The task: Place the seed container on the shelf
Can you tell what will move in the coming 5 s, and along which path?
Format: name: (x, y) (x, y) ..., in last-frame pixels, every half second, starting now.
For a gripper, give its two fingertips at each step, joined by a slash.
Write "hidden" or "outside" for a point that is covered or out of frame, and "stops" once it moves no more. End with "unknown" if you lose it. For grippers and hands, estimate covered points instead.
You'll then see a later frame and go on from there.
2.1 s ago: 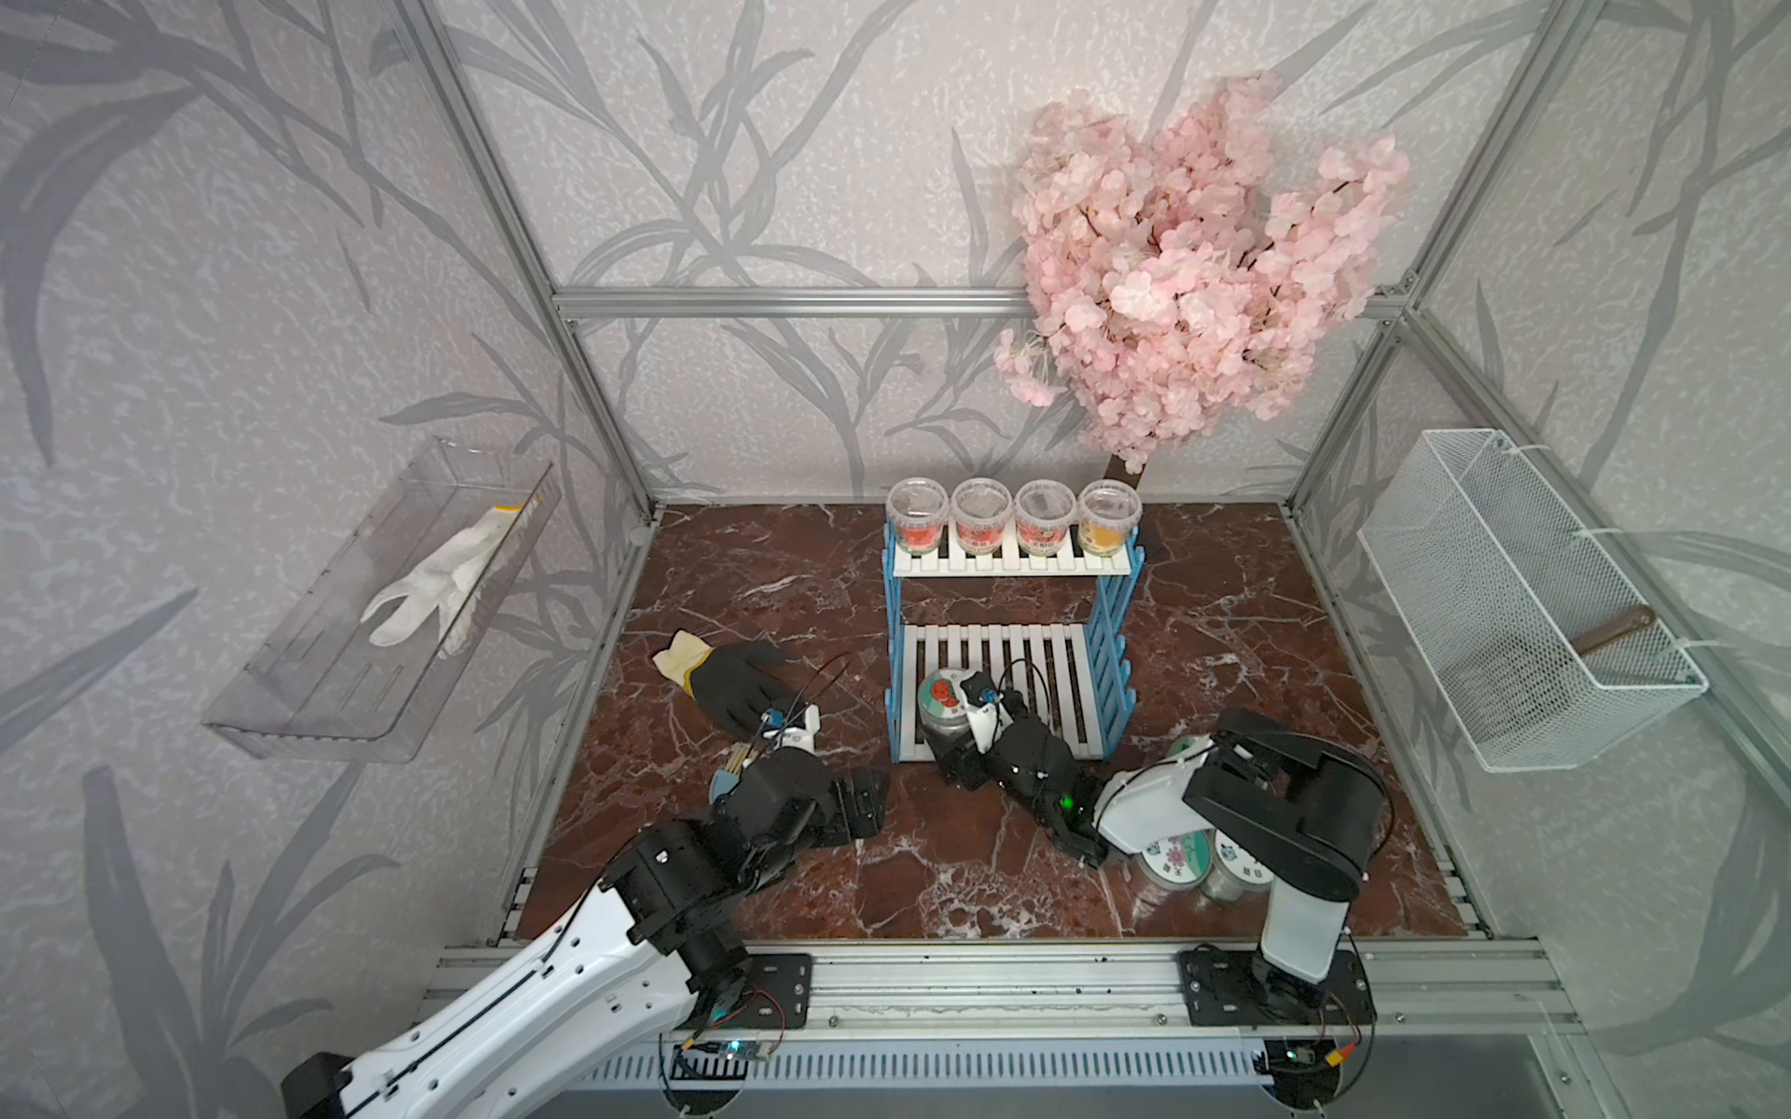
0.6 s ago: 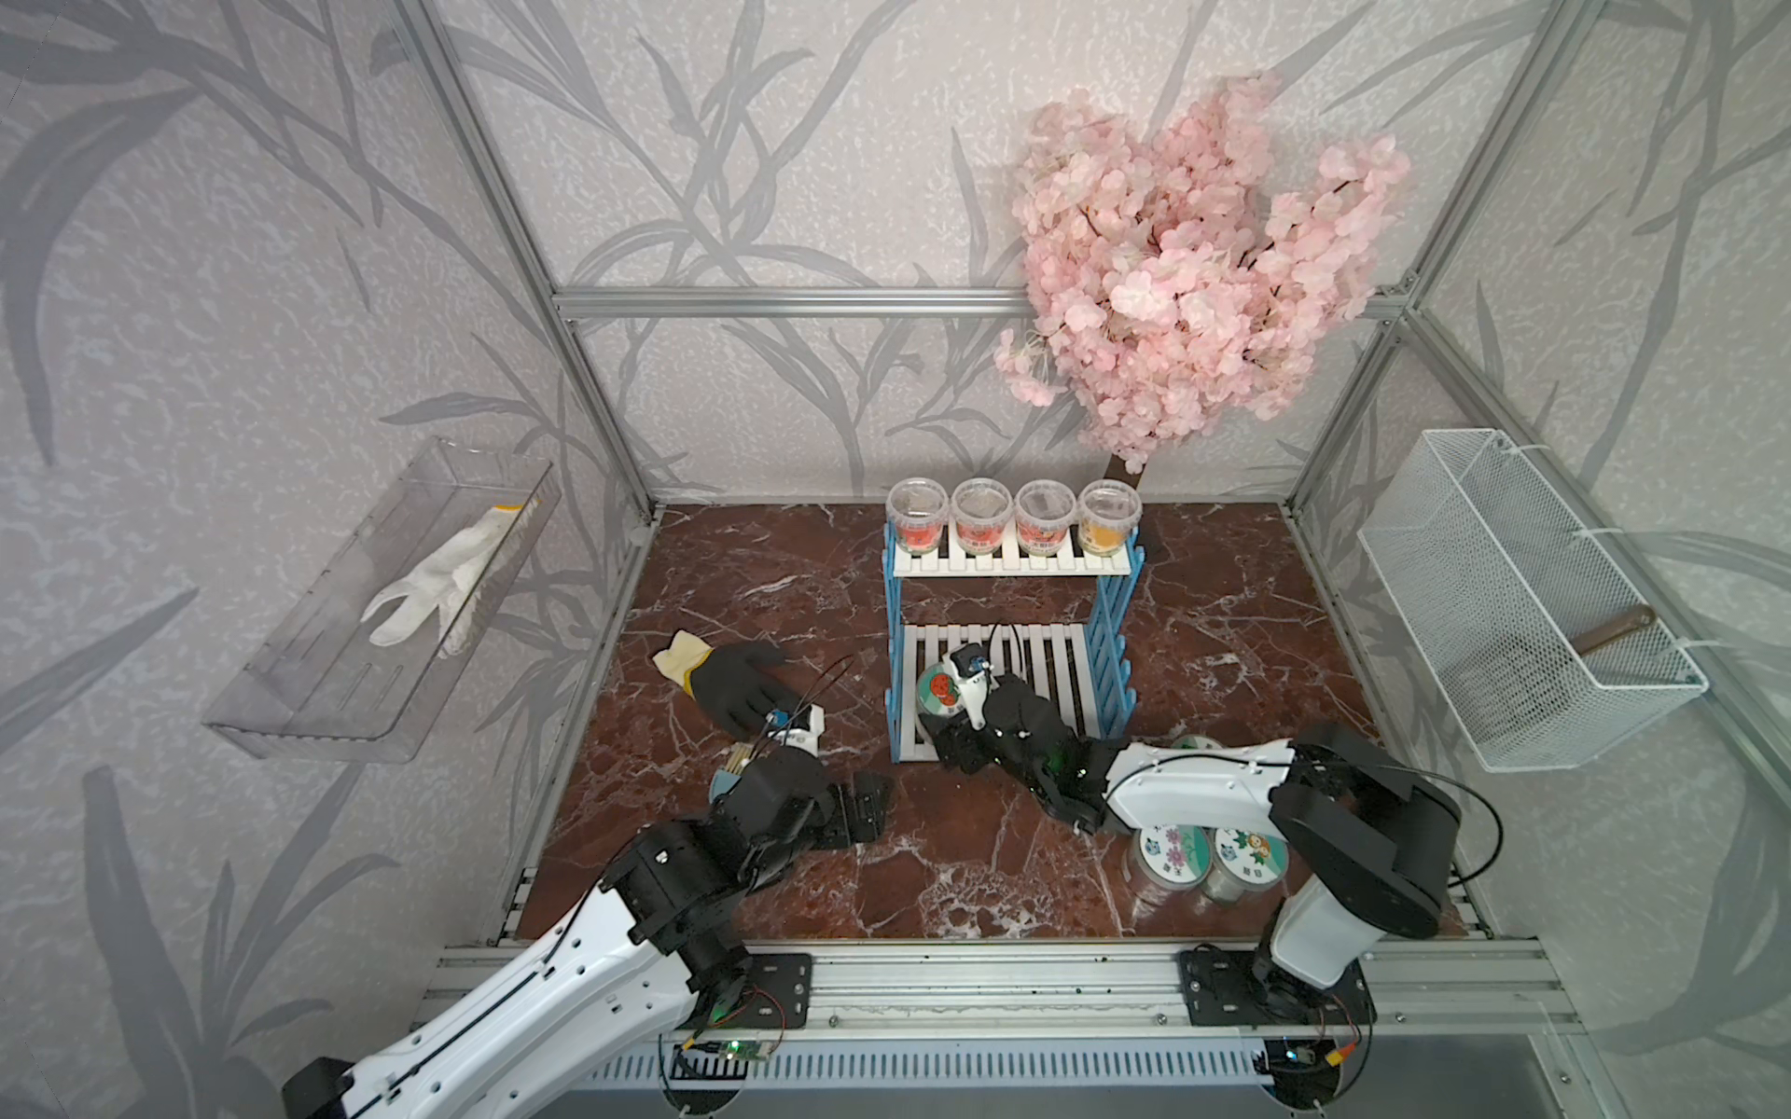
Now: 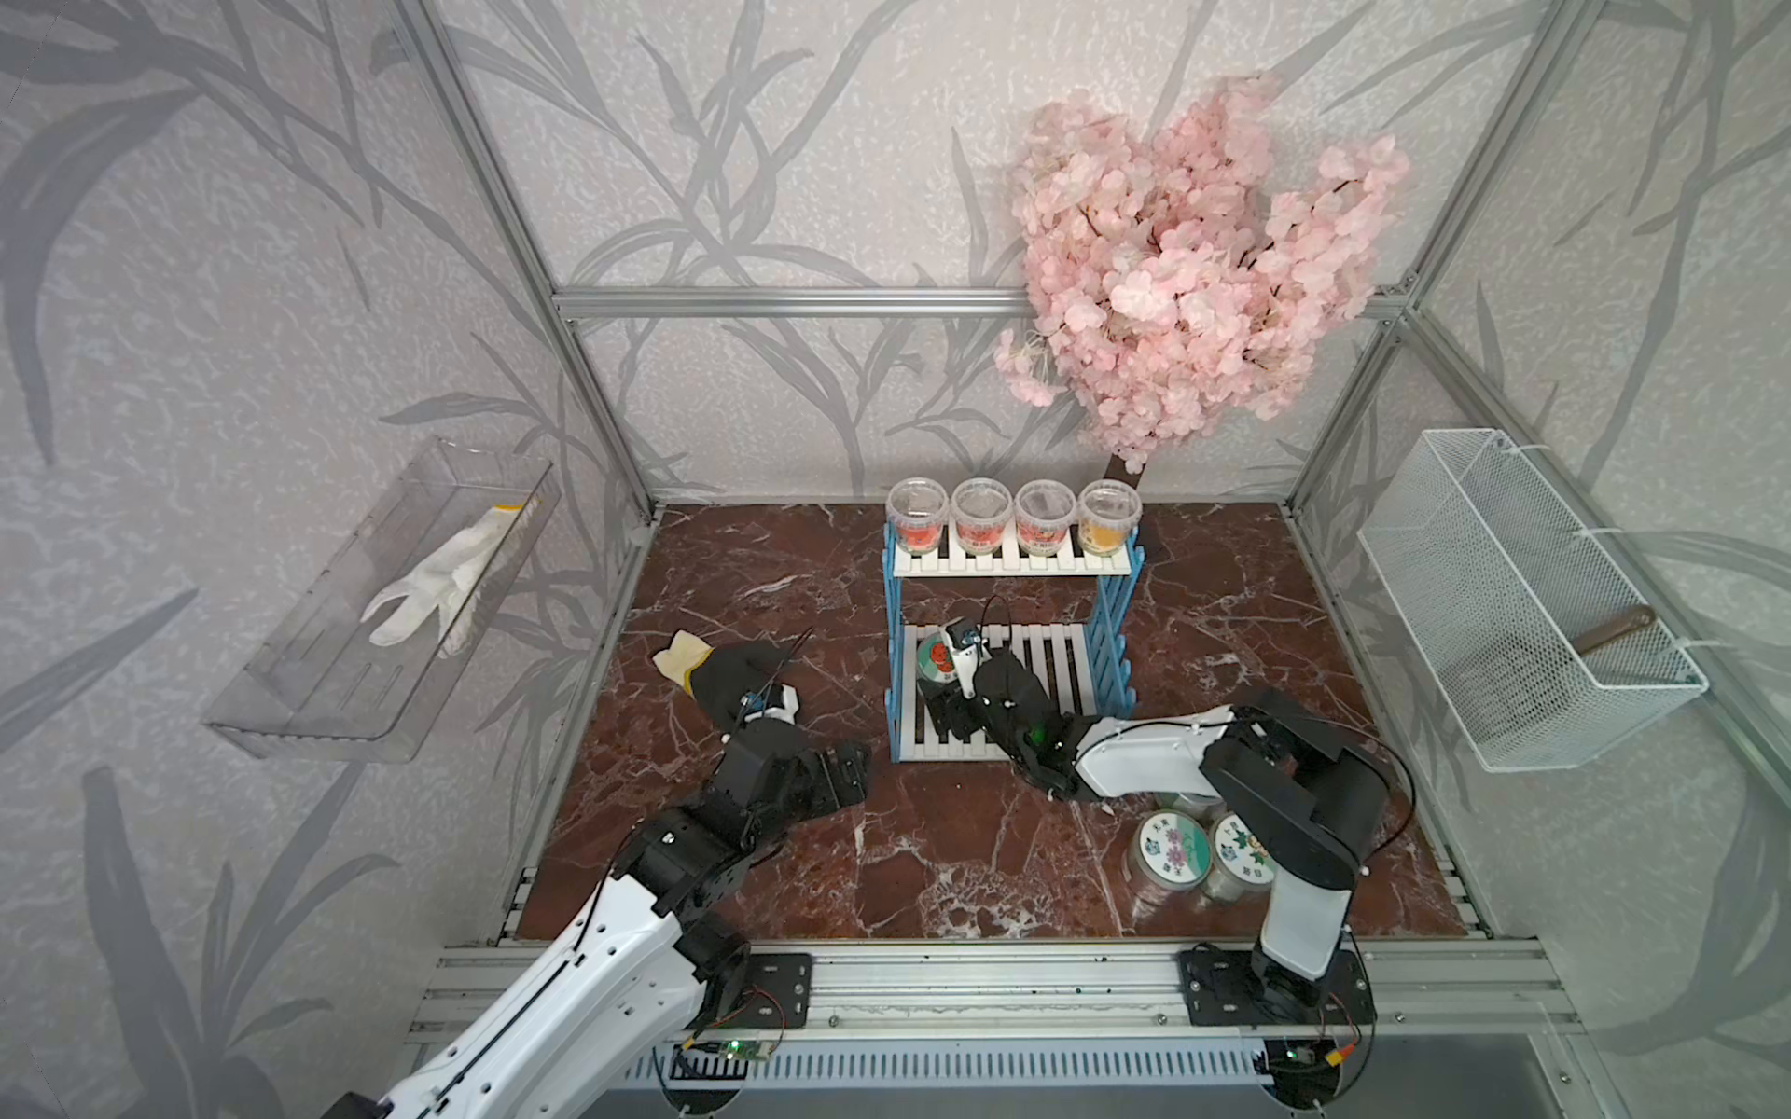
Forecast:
left gripper: (879, 783)/(865, 739) (877, 786)/(865, 742) (885, 789)/(873, 744) (887, 791)/(875, 746) (887, 792)/(876, 747) (887, 792)/(876, 747) (887, 792)/(876, 747) (887, 792)/(876, 747) (887, 797)/(876, 753) (893, 800)/(882, 753) (943, 839)/(943, 794)
right gripper: (918, 688)/(966, 660) (907, 675)/(954, 646) (910, 682)/(957, 649) (914, 671)/(959, 642) (913, 667)/(960, 639) (912, 666)/(960, 638) (912, 666)/(960, 638) (914, 674)/(967, 643) (936, 711)/(991, 677) (954, 755)/(1005, 722) (1021, 778)/(1069, 753)

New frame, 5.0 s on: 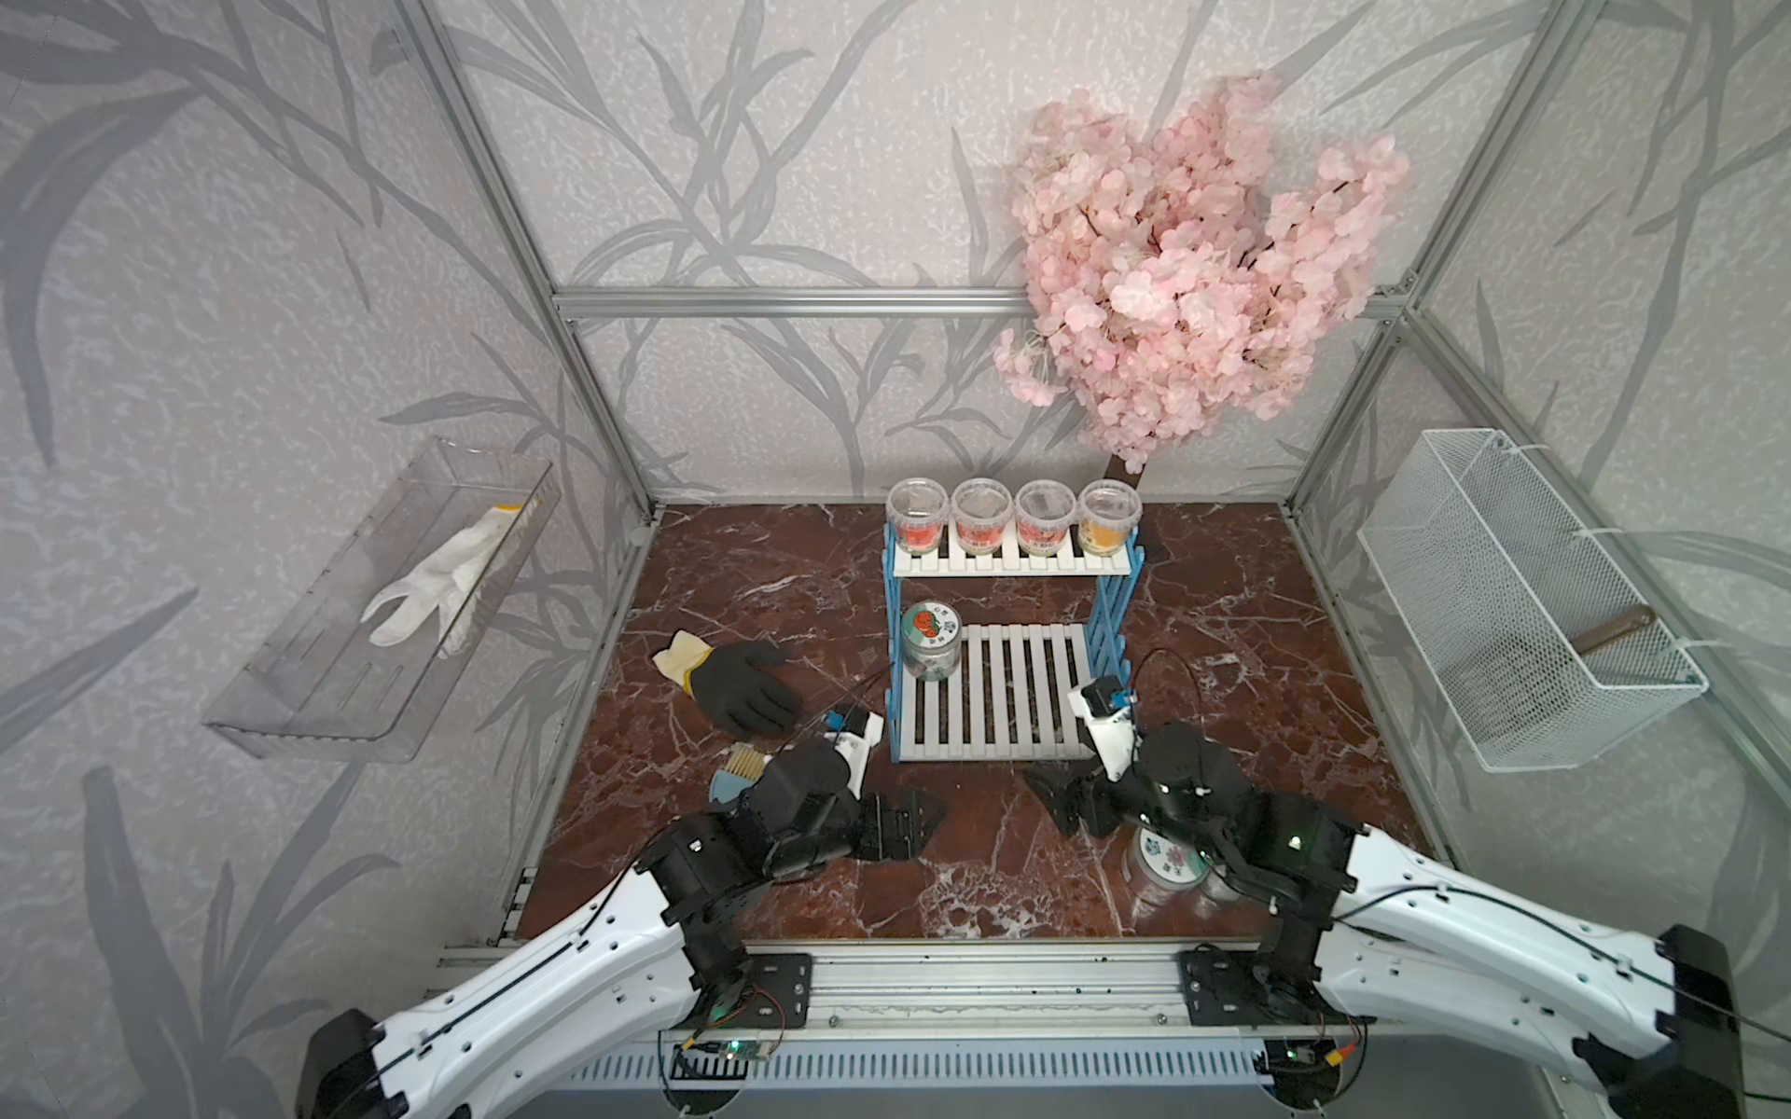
seed jar with purple flower lid: (1167, 856) (1167, 856) (1167, 856) (1164, 854) (1133, 845) (1110, 839) (1093, 838) (1047, 831) (1011, 822) stops
left gripper: (943, 839)/(943, 794) (994, 846)/(1001, 799) (1022, 836)/(1033, 791) (1024, 834)/(1035, 787) (1016, 823)/(1022, 777) (1008, 830)/(1017, 783) (1007, 850)/(1028, 801) (968, 860)/(991, 805) (957, 869)/(980, 807) (1001, 864)/(1017, 794) (1018, 862)/(1030, 792)
right gripper: (1021, 778)/(1069, 753) (1115, 841)/(1141, 801) (1133, 859)/(1158, 817) (1128, 864)/(1154, 819) (1104, 859)/(1122, 813) (1086, 860)/(1109, 813) (1066, 857)/(1096, 813) (1022, 850)/(1051, 806) (1009, 843)/(1033, 799) (1074, 846)/(1079, 804) (1070, 851)/(1076, 807)

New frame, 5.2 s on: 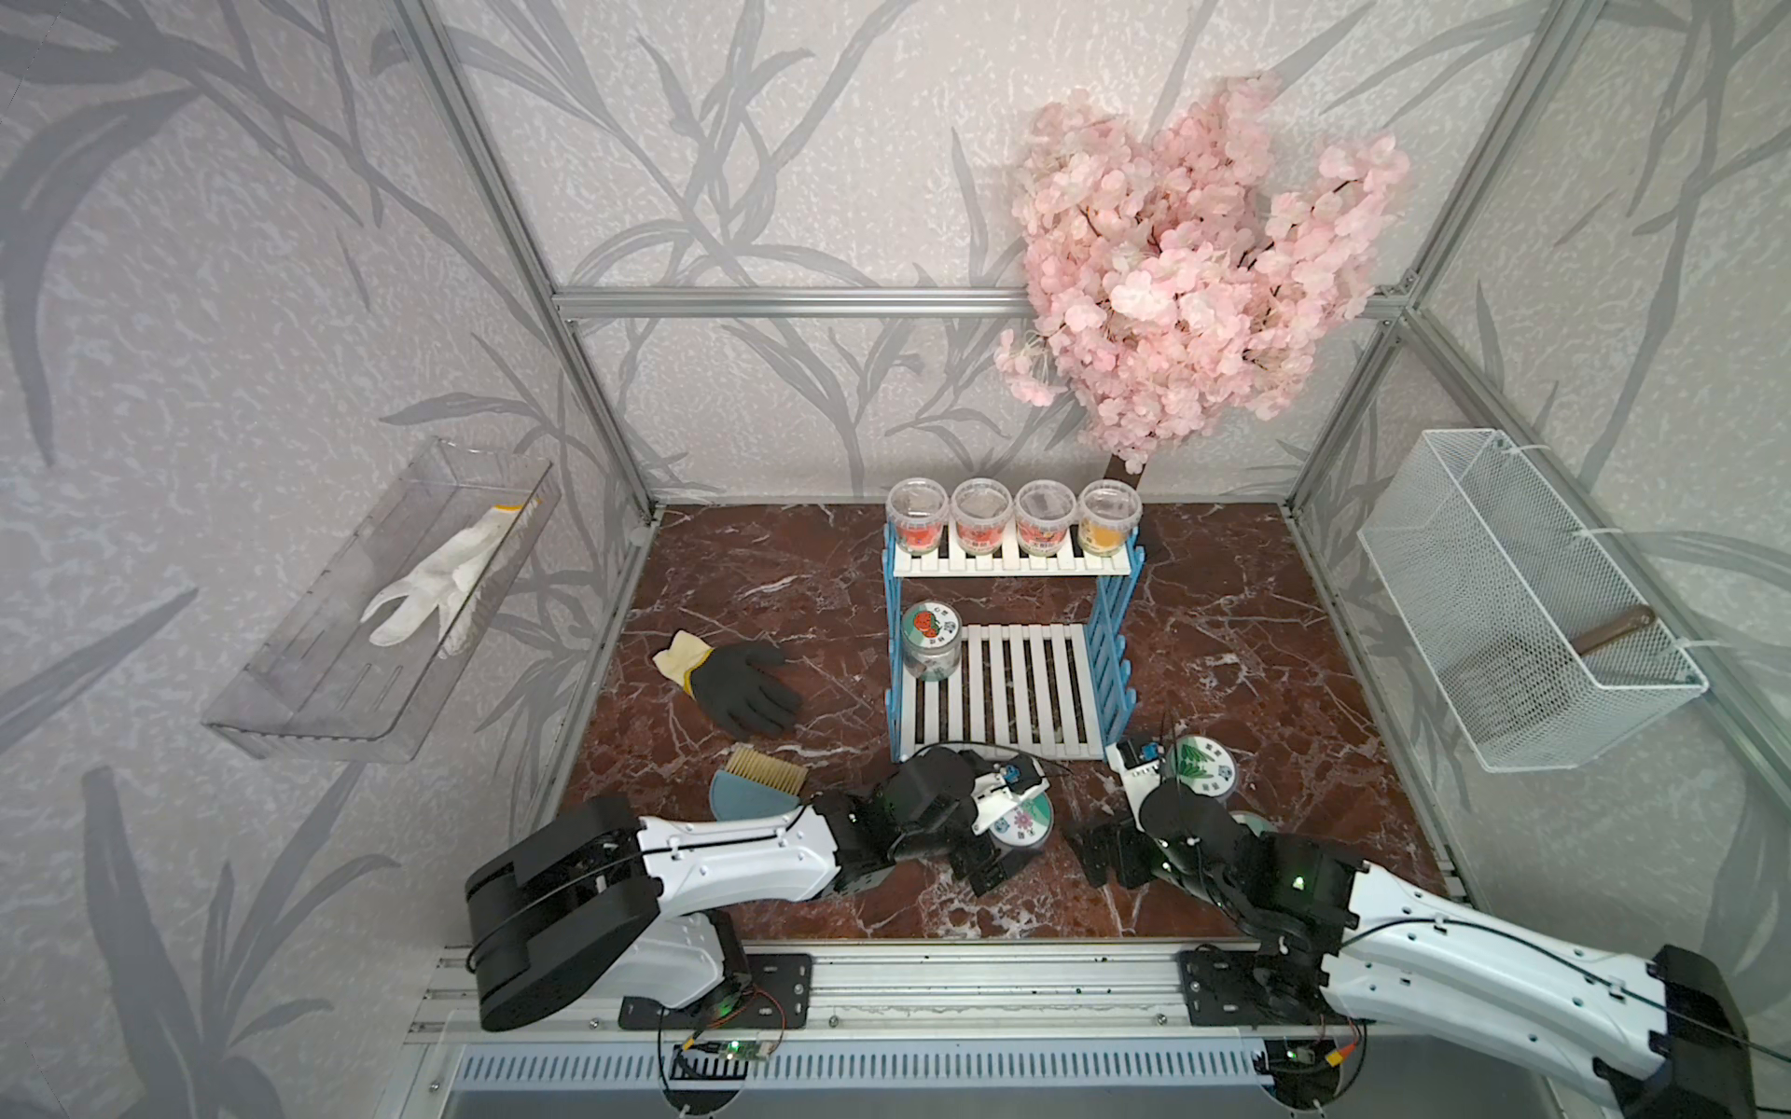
seed jar with purple flower lid: (1019, 822) (1001, 819) (975, 815) (949, 810) (939, 810) (937, 811) (934, 812) (935, 813) (961, 790) (992, 751) (1006, 717)
left gripper: (1024, 862)/(1035, 792) (1009, 858)/(1015, 789) (987, 852)/(984, 785) (965, 847)/(953, 782) (956, 846)/(943, 782) (953, 848)/(942, 783) (950, 851)/(940, 784) (946, 847)/(929, 781) (928, 827)/(911, 771) (909, 817)/(911, 769) (913, 811)/(916, 762)
right gripper: (1069, 853)/(1075, 808) (1049, 857)/(1055, 807) (1018, 863)/(1026, 805) (987, 868)/(998, 804) (961, 867)/(975, 800) (939, 864)/(956, 796) (925, 862)/(944, 792) (924, 859)/(943, 791) (945, 828)/(975, 773) (967, 781)/(1014, 742) (977, 739)/(1033, 712)

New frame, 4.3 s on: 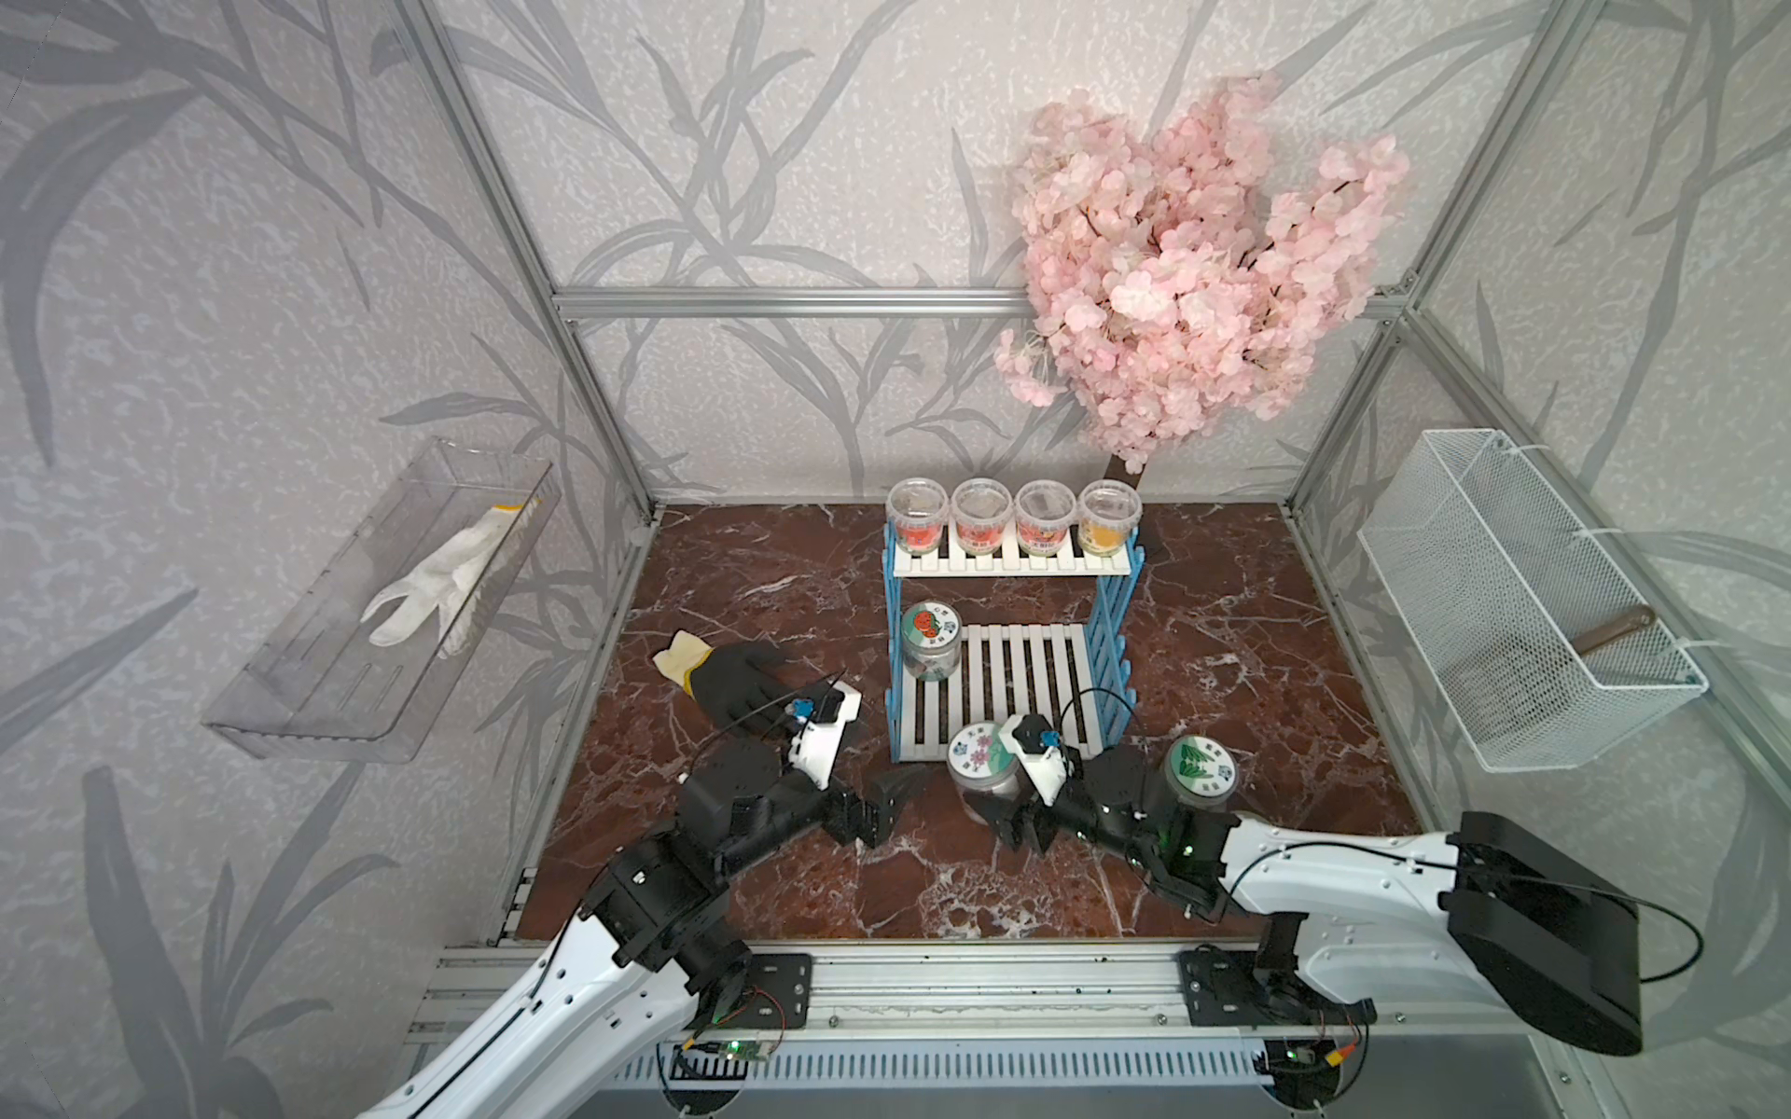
seed jar with purple flower lid: (985, 767) (999, 733) (1013, 699) (1013, 693) (1017, 697) (1019, 698) (1019, 688) (1026, 680) stops
right gripper: (963, 800)/(1005, 755) (972, 758)/(1024, 726) (982, 716)/(1044, 697) (980, 712)/(1042, 690) (985, 718)/(1043, 690) (987, 724)/(1043, 689) (985, 708)/(1041, 677) (993, 697)/(1050, 671) (1000, 690)/(1059, 667) stops

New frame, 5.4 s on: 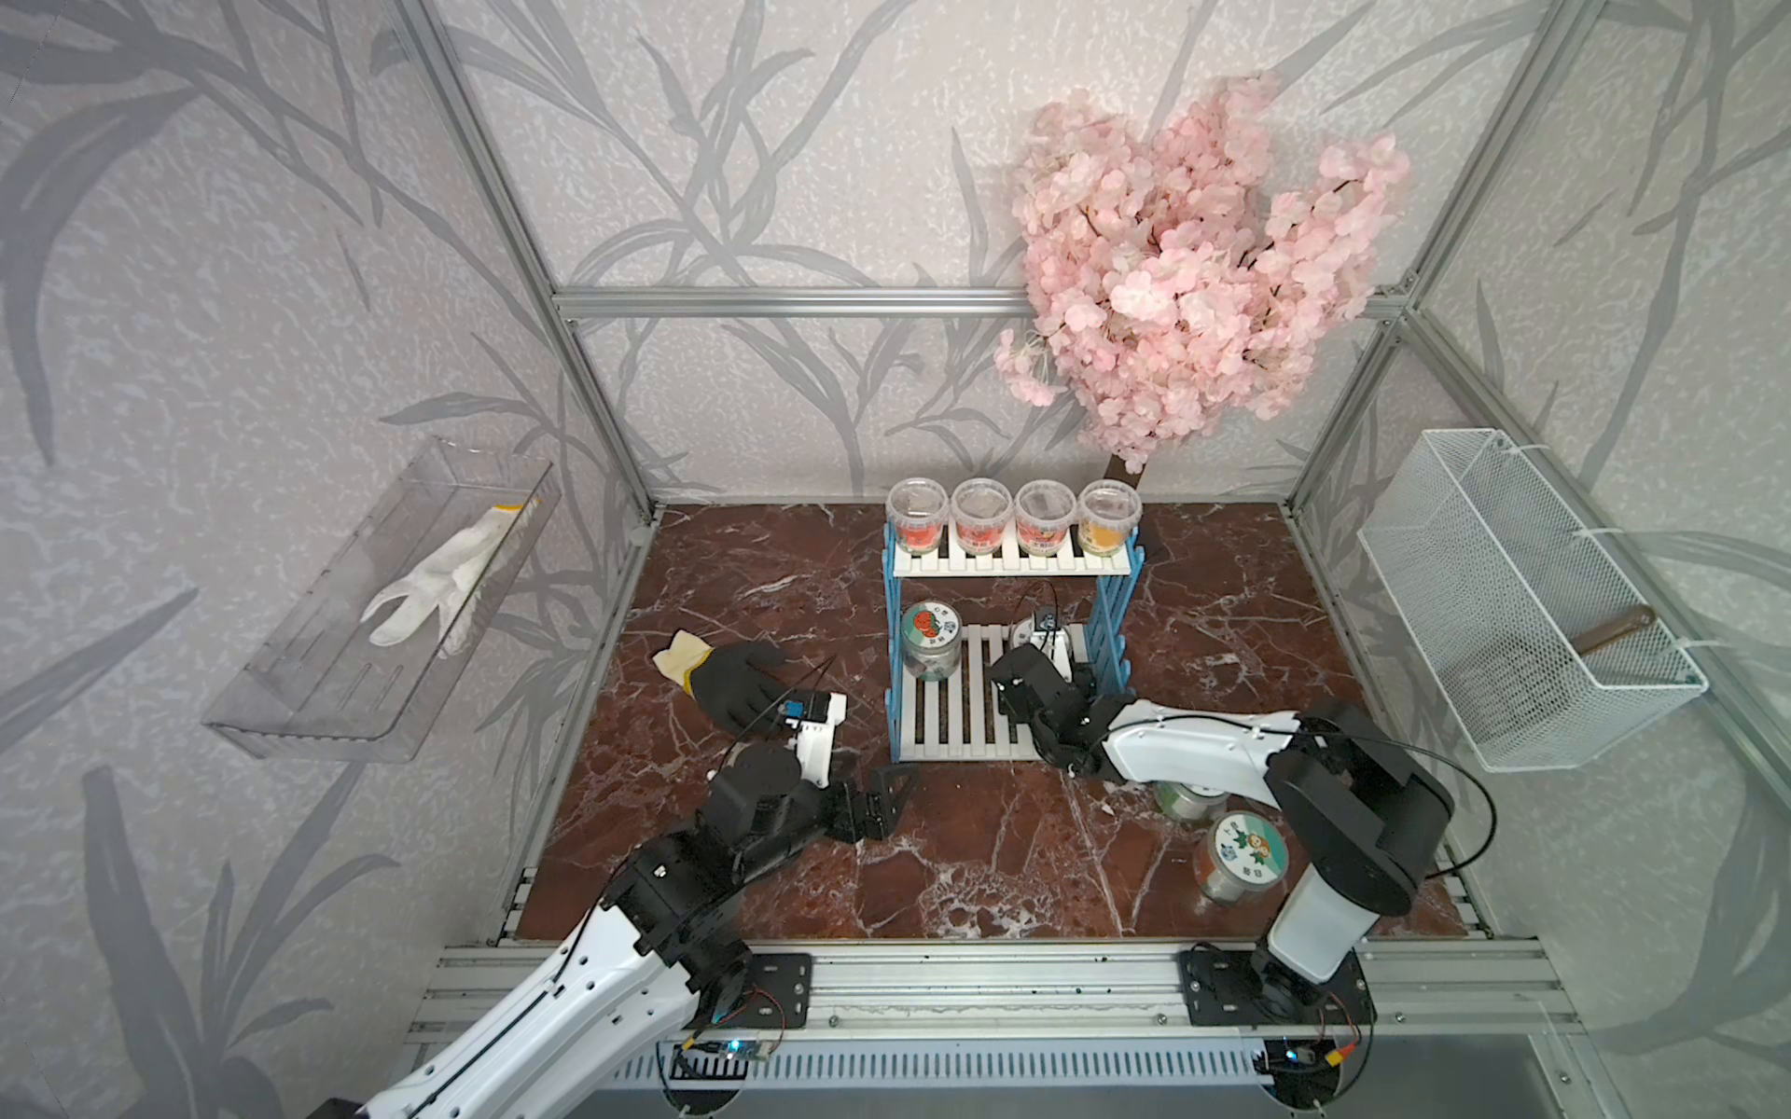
left gripper: (907, 820)/(909, 769) (907, 820)/(909, 769) (907, 820)/(909, 769) (907, 820)/(909, 769) (907, 820)/(909, 769) (907, 821)/(909, 771) (907, 825)/(911, 776) (903, 830)/(909, 781) (901, 831)/(907, 781) (901, 831)/(907, 781) (941, 845)/(963, 798)
right gripper: (1002, 666)/(1066, 652) (1004, 660)/(1070, 648) (1005, 657)/(1072, 646) (1005, 657)/(1072, 646) (1003, 657)/(1073, 646) (1002, 660)/(1076, 649) (1009, 674)/(1082, 658) (1020, 692)/(1089, 668) (1020, 712)/(1081, 684) (1019, 736)/(1072, 702) (1109, 771)/(1150, 733)

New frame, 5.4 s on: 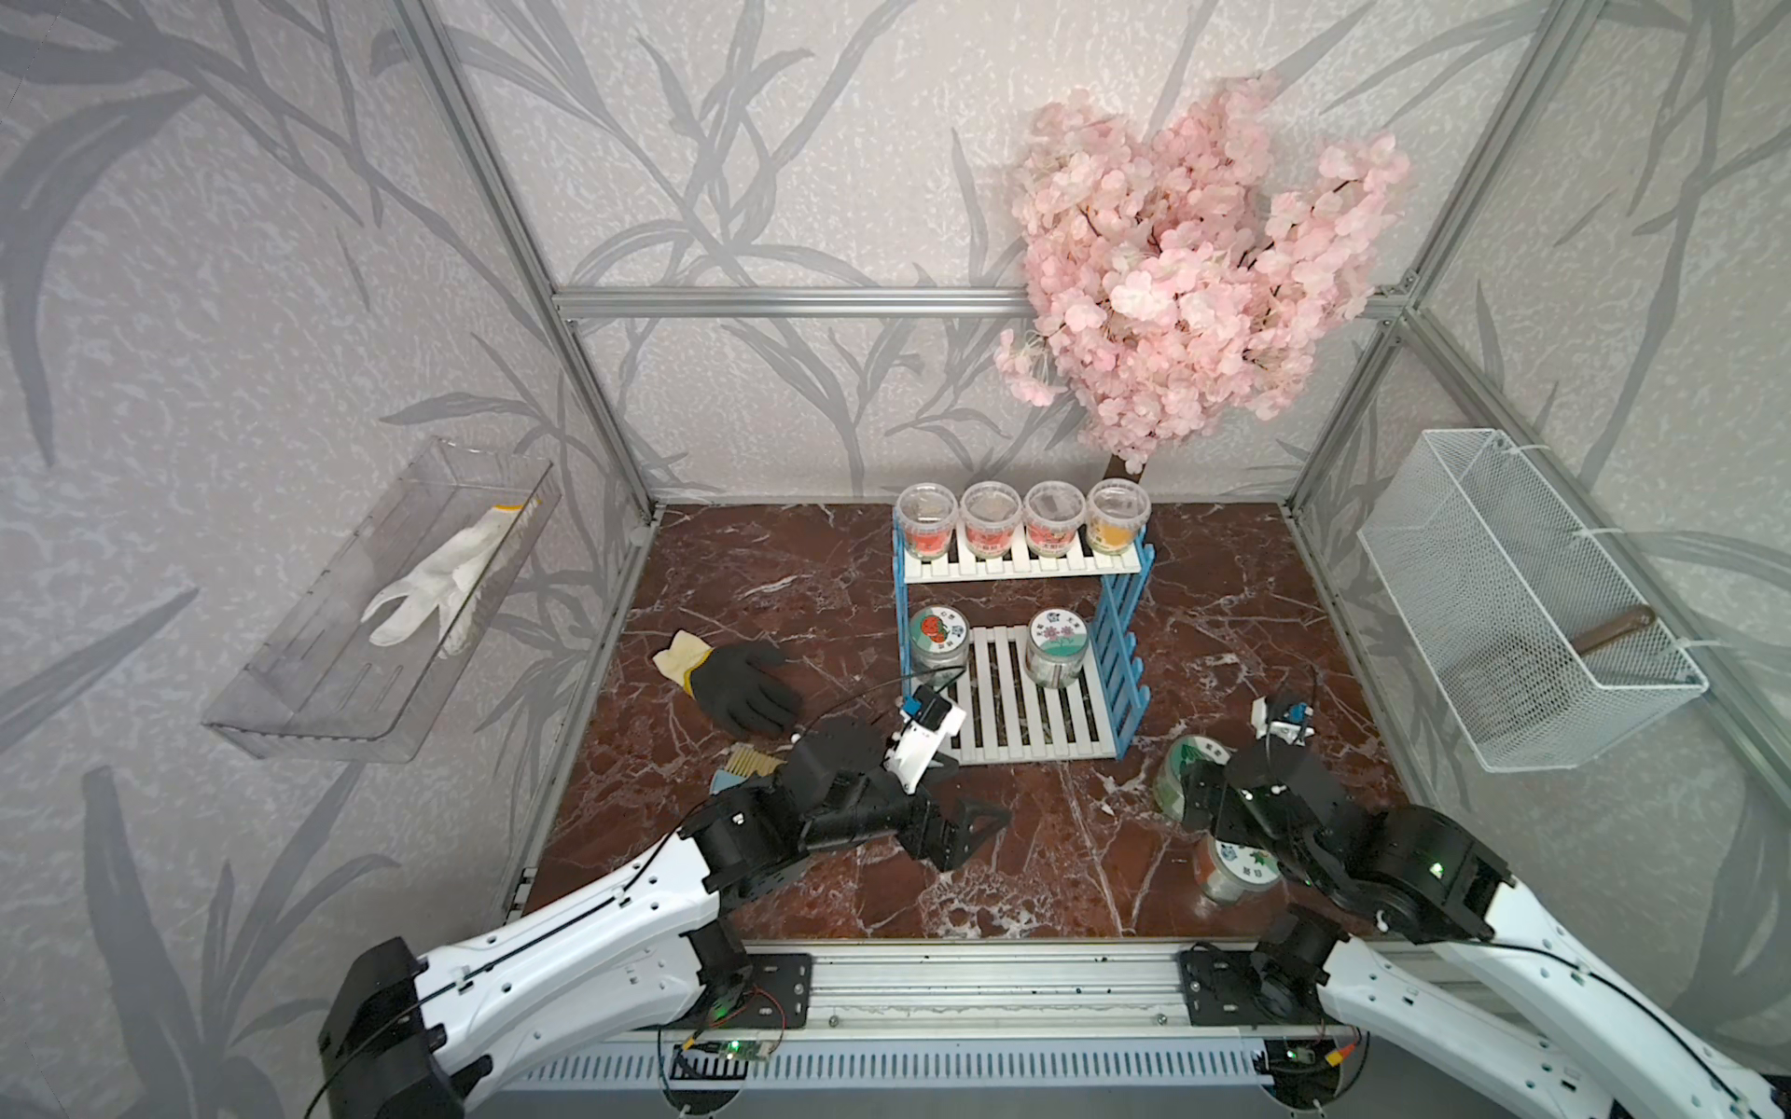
seed jar with green leaf lid: (1192, 778) (1192, 778) (1192, 778) (1190, 778) (1193, 774) (1197, 770) (1106, 827) (979, 829) (968, 833) stops
left gripper: (974, 856)/(1007, 811) (1013, 853)/(1049, 814) (1047, 853)/(1080, 814) (1072, 858)/(1106, 816) (1077, 852)/(1111, 808) (1077, 843)/(1111, 798) (991, 839)/(1017, 787) (927, 857)/(944, 801) (934, 871)/(954, 813) (943, 878)/(965, 820) (950, 878)/(970, 820)
right gripper: (1181, 800)/(1212, 758) (1177, 796)/(1208, 752) (1167, 789)/(1198, 747) (1158, 787)/(1195, 747) (1165, 786)/(1199, 743) (1177, 786)/(1203, 739) (1084, 849)/(1109, 801) (967, 859)/(987, 801) (958, 867)/(978, 805) stops

